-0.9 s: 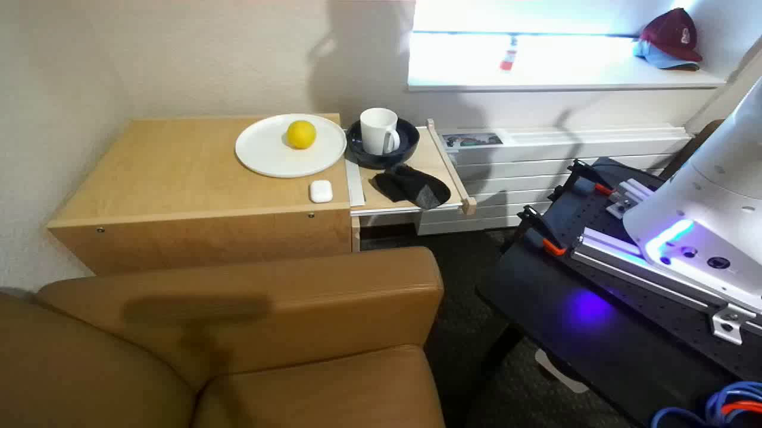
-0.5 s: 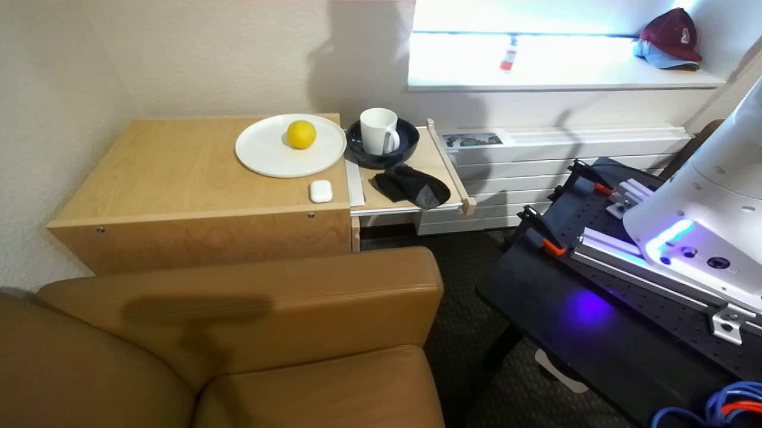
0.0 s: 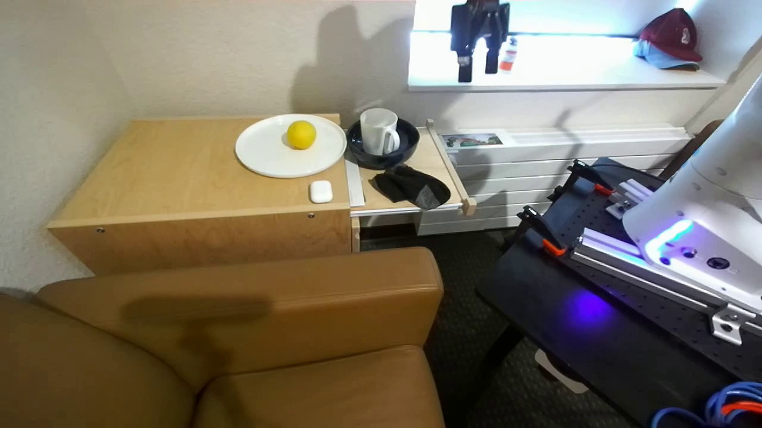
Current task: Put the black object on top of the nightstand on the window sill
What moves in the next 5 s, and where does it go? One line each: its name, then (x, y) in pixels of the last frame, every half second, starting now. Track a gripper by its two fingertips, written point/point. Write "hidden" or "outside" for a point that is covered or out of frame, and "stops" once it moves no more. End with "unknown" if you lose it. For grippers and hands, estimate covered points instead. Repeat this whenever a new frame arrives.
black sock: (412, 187) (412, 187) (412, 187) (412, 187) (412, 187) (412, 187) (411, 189) (412, 193) (438, 182) (463, 155) (480, 121)
gripper: (488, 73)/(466, 81) (473, 86)/(445, 93) (452, 119)/(418, 126) (444, 158)/(407, 171) (445, 159)/(408, 173) (434, 173)/(401, 187) (422, 183)/(395, 193) (414, 192)/(404, 195) (436, 179)/(431, 181) (483, 155)/(478, 156) (481, 145)/(476, 145)

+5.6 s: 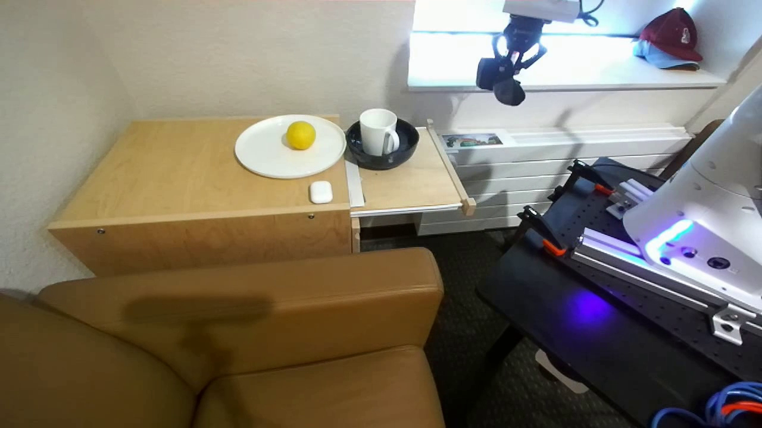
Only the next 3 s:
black sock: (500, 81) (492, 75) (474, 52) (454, 53) (448, 57) (448, 62) (449, 68)
gripper: (507, 83)/(502, 82) (497, 75)/(493, 74) (474, 57)/(471, 56) (456, 59)/(454, 57) (447, 59)/(446, 57) (445, 69)/(444, 67) (450, 73)/(451, 63)

